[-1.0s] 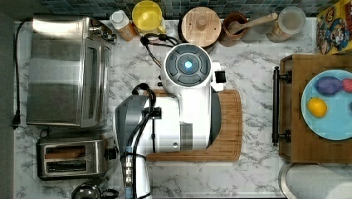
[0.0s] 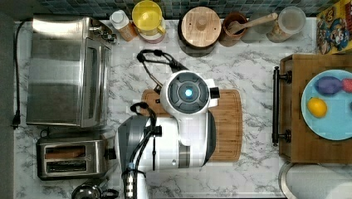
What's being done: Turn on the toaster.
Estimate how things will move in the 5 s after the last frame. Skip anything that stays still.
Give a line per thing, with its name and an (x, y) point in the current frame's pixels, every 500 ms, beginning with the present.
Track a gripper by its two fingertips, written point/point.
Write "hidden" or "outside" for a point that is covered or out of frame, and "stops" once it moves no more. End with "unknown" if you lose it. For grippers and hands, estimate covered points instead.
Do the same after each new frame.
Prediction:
gripper: (178, 103)/(173, 99) (157, 123)/(152, 121) (136, 144)/(131, 143) (124, 151)/(119, 150) (119, 151)/(114, 151) (118, 152)/(113, 152) (112, 156)/(107, 156) (115, 154)/(111, 154) (121, 153)/(117, 152) (123, 151)/(118, 150) (122, 150)/(118, 149)

